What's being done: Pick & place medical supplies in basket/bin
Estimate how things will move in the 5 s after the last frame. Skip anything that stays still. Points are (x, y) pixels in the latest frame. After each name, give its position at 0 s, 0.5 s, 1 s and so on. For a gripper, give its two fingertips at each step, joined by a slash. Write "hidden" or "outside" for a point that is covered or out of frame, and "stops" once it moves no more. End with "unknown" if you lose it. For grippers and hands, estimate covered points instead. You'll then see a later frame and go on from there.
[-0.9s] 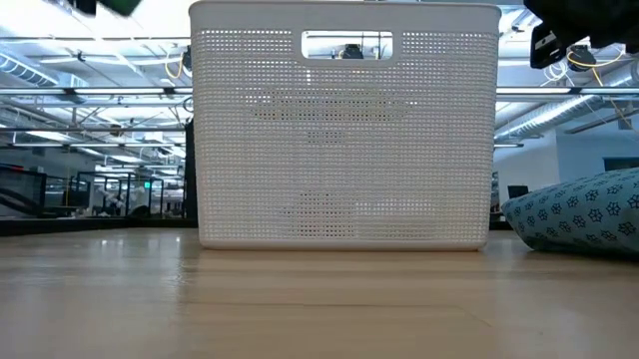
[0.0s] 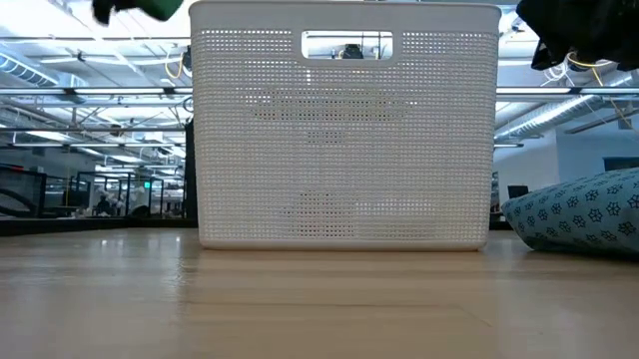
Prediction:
green medical supply package: (158, 2) hidden (306, 200) (305, 212) (305, 218) stops
robot's left gripper: (171, 4)/outside (286, 50)/(287, 47) (311, 183)/(312, 181) (303, 218)/(304, 215) (303, 148)/(302, 137) (241, 16)/(238, 12) (188, 49)/(188, 49) (164, 58)/(164, 58) (162, 89)/(162, 89) (162, 103)/(160, 102) (162, 103)/(159, 102)
robot's right gripper: (513, 39)/(513, 39) (513, 37)/(513, 37) (513, 37)/(513, 37) (513, 37)/(513, 37) (513, 38)/(513, 38) (513, 38)/(513, 38) (487, 71)/(487, 71) (490, 65)/(490, 65) (490, 65)/(490, 65) (492, 51)/(492, 51) (492, 51)/(492, 51)

